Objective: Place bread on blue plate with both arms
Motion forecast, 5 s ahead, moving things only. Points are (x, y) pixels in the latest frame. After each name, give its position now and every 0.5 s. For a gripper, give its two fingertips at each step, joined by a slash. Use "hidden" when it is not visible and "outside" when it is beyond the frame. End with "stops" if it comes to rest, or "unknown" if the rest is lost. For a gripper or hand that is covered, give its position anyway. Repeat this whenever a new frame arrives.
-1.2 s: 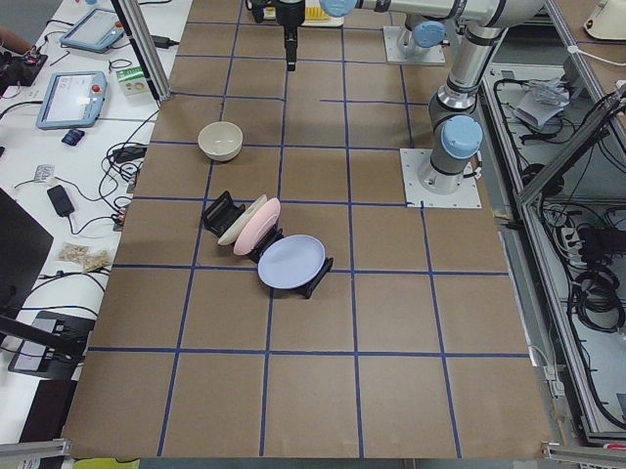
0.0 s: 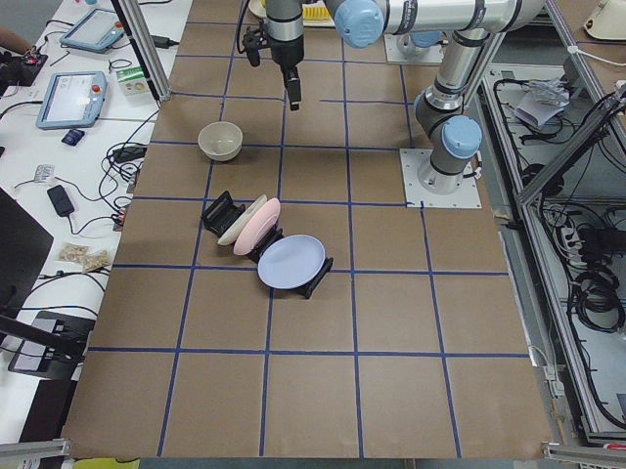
blue plate: (291, 262) (291, 262) (291, 262) (291, 262) (291, 262) (293, 263) (294, 264) (296, 263) (300, 259) (311, 216) (324, 160)
yellow ridged bread: (315, 14) (315, 14) (315, 14) (315, 14) (315, 14) hidden hidden hidden (309, 0) (306, 2) (302, 4)
right gripper: (294, 109)/(295, 105) (306, 168)/(308, 163) (318, 227)/(321, 221) (323, 272)/(328, 266) (323, 291)/(330, 285) (321, 291)/(327, 286) (320, 289)/(324, 286) (318, 286)/(322, 283) (316, 282)/(320, 279) (322, 241)/(326, 238) (329, 188)/(333, 185)
left gripper: outside outside outside (307, 13)/(307, 8) (309, 18)/(308, 12) outside outside outside outside outside (292, 6)/(293, 1)

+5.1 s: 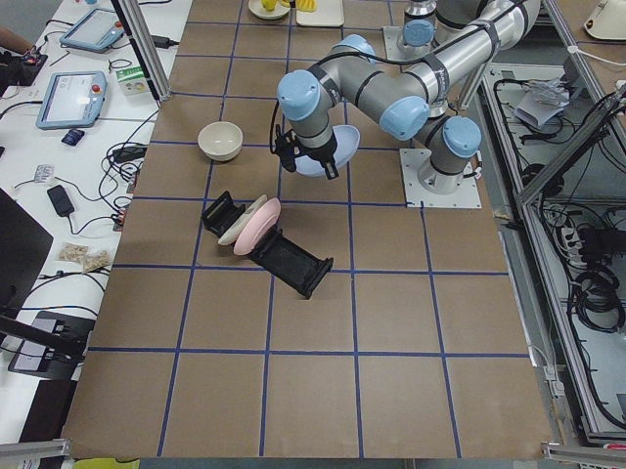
blue plate: (327, 150) (304, 116) (293, 95) stops
yellow ridged bread: (301, 4) (300, 10) (298, 17) (296, 30) (294, 50) (292, 71) (296, 83) (298, 90) (296, 91) stops
right gripper: (331, 179)/(335, 176) (304, 143)/(307, 141) (291, 118)/(294, 116) (289, 107)/(292, 105) (289, 103)/(291, 100) (289, 100)/(290, 96) (290, 92)/(291, 88) (292, 84)/(293, 79) (293, 77)/(294, 73) (295, 71)/(295, 67) (295, 70)/(296, 66)
left gripper: (292, 6)/(293, 1) (292, 14)/(293, 8) (291, 20)/(291, 14) (289, 33)/(289, 27) (286, 53)/(286, 47) (282, 73)/(283, 67) (286, 85)/(287, 80) (289, 91)/(290, 85) (287, 90)/(287, 84) (287, 85)/(287, 80) (294, 67)/(294, 62)

